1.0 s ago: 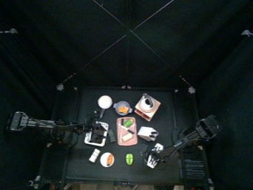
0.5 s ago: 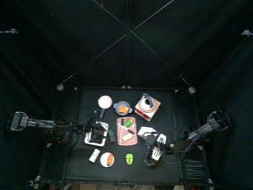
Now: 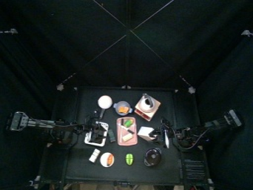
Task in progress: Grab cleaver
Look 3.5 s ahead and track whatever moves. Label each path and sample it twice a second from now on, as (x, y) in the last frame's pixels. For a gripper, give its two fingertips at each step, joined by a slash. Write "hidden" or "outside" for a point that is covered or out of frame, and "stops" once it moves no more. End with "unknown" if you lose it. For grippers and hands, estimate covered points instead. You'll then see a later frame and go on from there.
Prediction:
robot's right gripper: (150, 140)/(150, 133) (151, 143)/(153, 135) (152, 137)/(157, 130) (152, 141)/(156, 134) (152, 142)/(156, 135) (151, 141)/(155, 134) (151, 140)/(155, 134) (152, 139)/(153, 136)

